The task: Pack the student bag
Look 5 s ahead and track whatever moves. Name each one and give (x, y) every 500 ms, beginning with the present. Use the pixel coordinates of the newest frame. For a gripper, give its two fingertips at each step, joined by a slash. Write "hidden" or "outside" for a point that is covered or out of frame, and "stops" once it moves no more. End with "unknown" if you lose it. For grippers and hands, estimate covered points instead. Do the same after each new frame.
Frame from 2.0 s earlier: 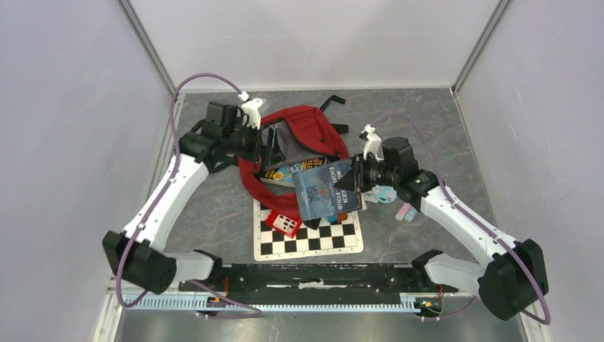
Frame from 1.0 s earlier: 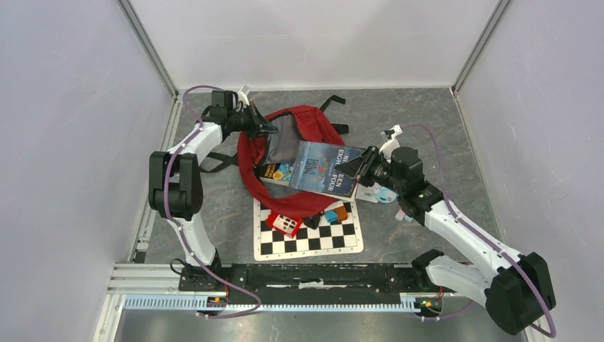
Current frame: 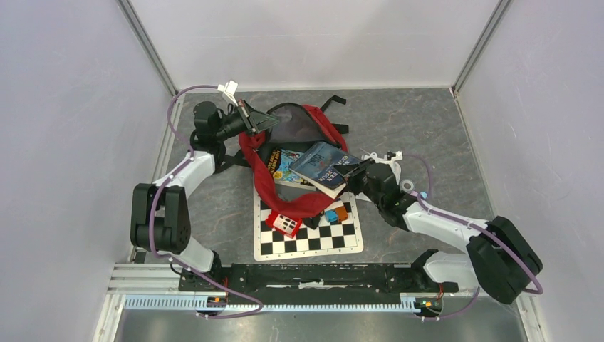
dark blue book: (325, 168) (305, 166) (295, 165) (294, 165) (293, 164) (292, 163) (288, 160) stops
robot's left gripper: (281, 119)/(281, 119) (282, 118)/(282, 118) (282, 118)/(282, 118) (282, 118)/(282, 118) (283, 119)/(283, 119) (283, 119)/(283, 119) (283, 120)/(283, 120) (283, 123)/(283, 123) (284, 127)/(284, 127) (284, 129)/(284, 129) (277, 147)/(277, 147)
robot's right gripper: (335, 167)/(336, 170) (308, 161)/(311, 166) (318, 161)/(334, 173) (304, 175)/(322, 164) (310, 185)/(325, 176) (317, 191)/(328, 186) (306, 181)/(316, 177) (300, 170)/(319, 160) (298, 149)/(322, 135) (304, 134)/(324, 121) (316, 141)/(317, 140)

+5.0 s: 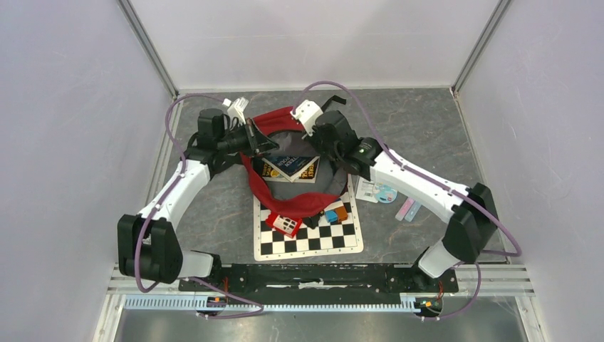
robot's left gripper: (278, 146)/(278, 146) (255, 176)/(272, 171) (240, 173)/(255, 164) (241, 167)/(249, 161) (249, 159)/(251, 158) (252, 159)/(252, 159) (251, 160)/(251, 160) (250, 163)/(250, 163) (251, 164)/(251, 164) (253, 173)/(253, 173) (263, 184)/(263, 184)
robot's right gripper: (316, 139)/(318, 138) (323, 189)/(323, 189) (311, 217)/(322, 198) (301, 209)/(319, 187) (308, 194)/(330, 177) (311, 185)/(334, 170) (286, 174)/(306, 160) (258, 166)/(273, 155) (263, 159)/(263, 159) stops

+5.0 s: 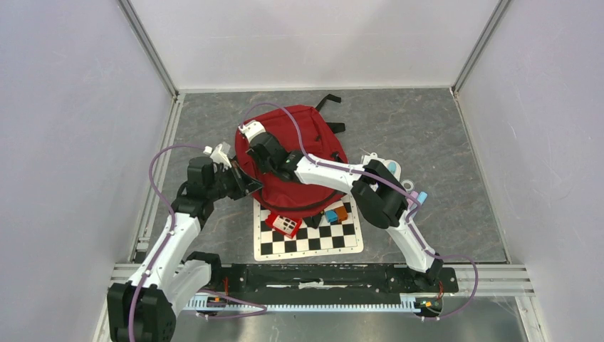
robot's left gripper: (263, 184)/(263, 184) (274, 194)/(274, 194) (276, 194)/(276, 194) (273, 190)/(273, 190) (271, 184)/(271, 184) stops
robot's right gripper: (262, 158)/(262, 158) (262, 159)/(262, 159) (273, 155)/(292, 142) (309, 199)/(324, 179) (295, 213)/(306, 189) (301, 179)/(301, 178) (295, 181)/(304, 169) (290, 212)/(300, 190) (294, 177)/(294, 177) (288, 177)/(292, 169) (286, 199)/(293, 178)

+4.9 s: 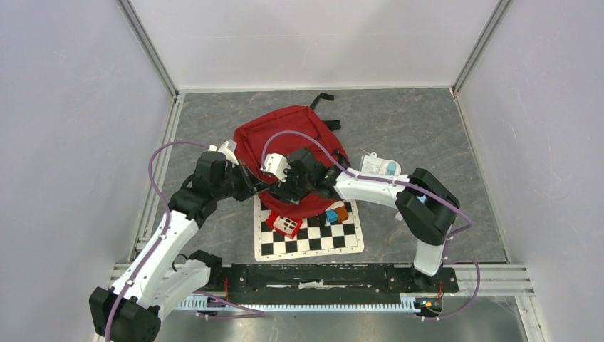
robot's left gripper: (269, 186)/(269, 186) (269, 186)/(269, 186) (274, 194)/(274, 194) (274, 196)/(280, 193) (255, 184)/(271, 179) (248, 185)/(262, 178) (251, 187)/(261, 181) (256, 185)/(259, 184) (256, 184)/(257, 184) (254, 184)/(254, 183) (251, 179)/(252, 178)
robot's right gripper: (286, 195)/(293, 175) (289, 217)/(294, 194) (287, 209)/(296, 185) (295, 194)/(313, 173) (283, 198)/(299, 181) (270, 206)/(282, 197) (263, 202)/(271, 197) (268, 202)/(268, 202) (269, 204)/(269, 204) (284, 215)/(284, 215) (302, 205)/(302, 205)

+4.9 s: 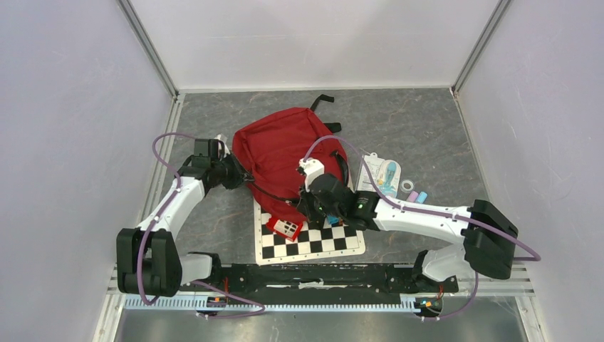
robot's left gripper: (251, 179)/(252, 178) (249, 178)/(250, 178) (240, 183)/(255, 174) (259, 207)/(274, 197) (271, 198)/(272, 198) (255, 189)/(255, 189) (243, 188)/(245, 186) (262, 165)/(282, 165) (305, 180)/(322, 191) (313, 185)/(321, 191) (316, 191)/(316, 191)
robot's right gripper: (299, 207)/(299, 207) (323, 201)/(323, 201) (319, 208)/(319, 208) (308, 215)/(308, 215) (311, 212)/(311, 212) (324, 192)/(324, 192) (328, 188)/(328, 188) (334, 191)/(334, 191) stops

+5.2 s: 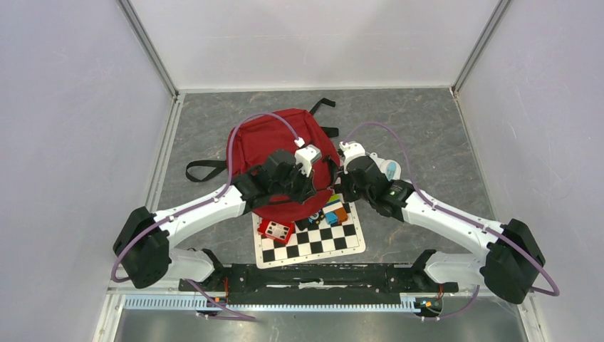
robot's left gripper: (314, 191)/(315, 191) (314, 191)/(314, 191) (315, 194)/(315, 194) (315, 197)/(315, 197) (313, 197)/(314, 197) (278, 171)/(304, 177) (278, 138)/(301, 139) (302, 131)/(317, 134) (310, 141)/(320, 146) (305, 135)/(316, 140) (308, 145)/(313, 147)
robot's right gripper: (341, 187)/(341, 187) (348, 173)/(348, 173) (346, 162)/(346, 162) (342, 153)/(342, 153) (338, 150)/(338, 150) (330, 144)/(352, 134) (327, 154)/(349, 145) (340, 171)/(364, 165) (345, 180)/(369, 176) (347, 187)/(369, 182) (347, 188)/(370, 183)

